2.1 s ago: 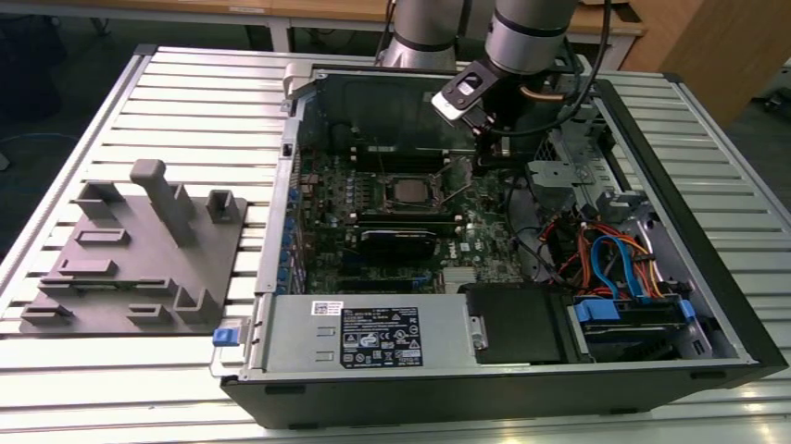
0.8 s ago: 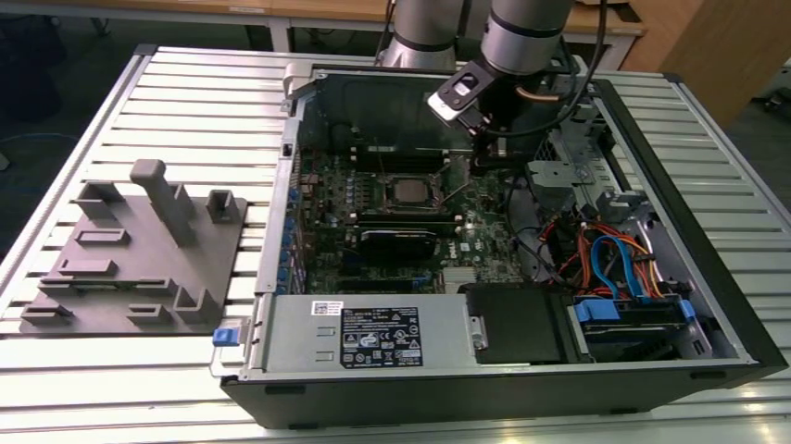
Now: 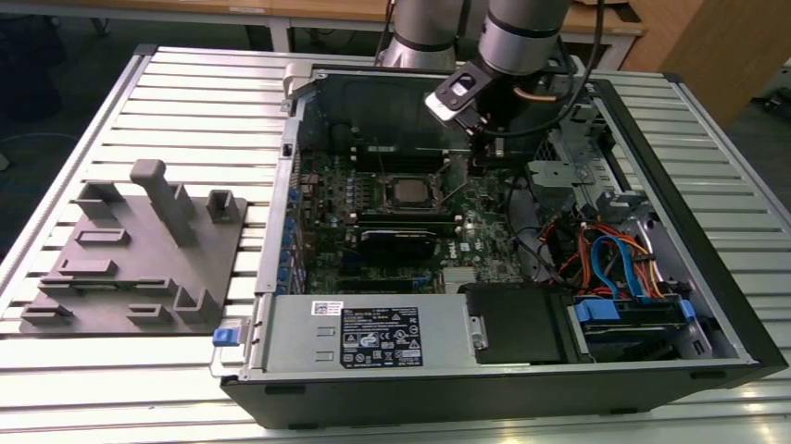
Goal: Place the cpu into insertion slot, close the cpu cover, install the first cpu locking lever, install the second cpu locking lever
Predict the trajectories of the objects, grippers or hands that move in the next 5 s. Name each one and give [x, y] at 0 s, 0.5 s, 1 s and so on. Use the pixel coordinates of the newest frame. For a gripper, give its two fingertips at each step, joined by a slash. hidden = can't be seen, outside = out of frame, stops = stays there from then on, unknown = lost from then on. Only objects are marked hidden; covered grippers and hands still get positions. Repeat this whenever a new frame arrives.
gripper: [472, 180]/[472, 180] [471, 180]/[471, 180] [469, 180]/[469, 180] [467, 180]/[467, 180] [466, 181]/[466, 180] [464, 181]/[464, 181] [462, 181]/[462, 181] [460, 181]/[460, 181] stops

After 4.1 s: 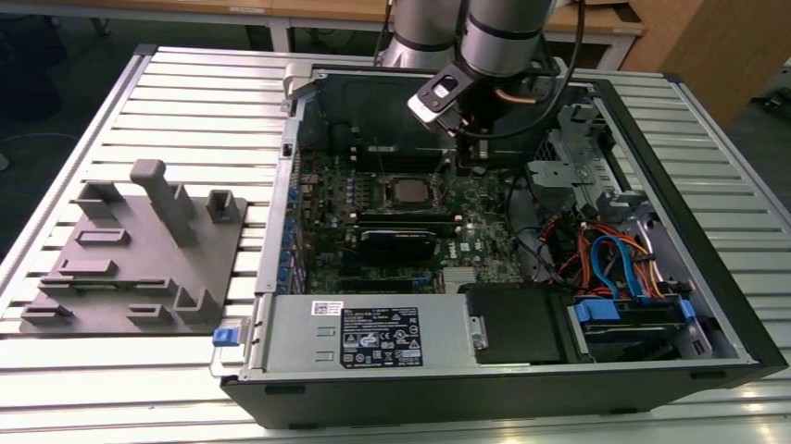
metal cpu cover: [442, 175] [442, 175] [441, 175] [440, 175] [439, 175] [438, 175] [437, 175] [436, 175] [436, 175] [426, 176] [416, 186]

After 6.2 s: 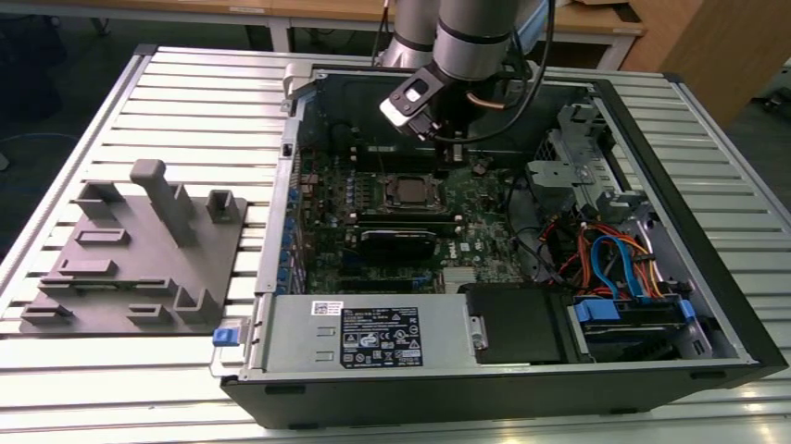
gripper: [437, 184]/[437, 184] [428, 186]/[428, 186] [420, 188]/[420, 188] [411, 190]/[411, 190] [404, 191]/[404, 191] [398, 195]/[398, 195] stops

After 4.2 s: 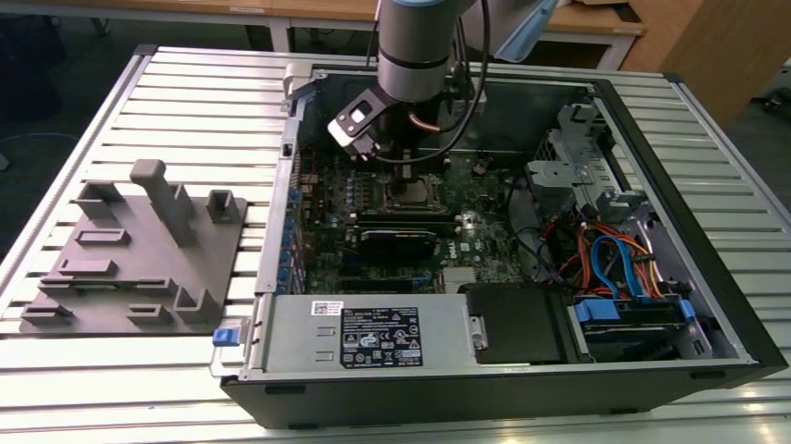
gripper: [398, 197]/[398, 197] [398, 196]/[398, 196] [403, 197]/[403, 196] [407, 197]/[407, 197] [408, 197]/[408, 197] [408, 197]/[408, 197] [408, 196]/[408, 196] [408, 194]/[408, 194] [409, 190]/[409, 190] [409, 186]/[409, 186] [410, 181]/[410, 181]

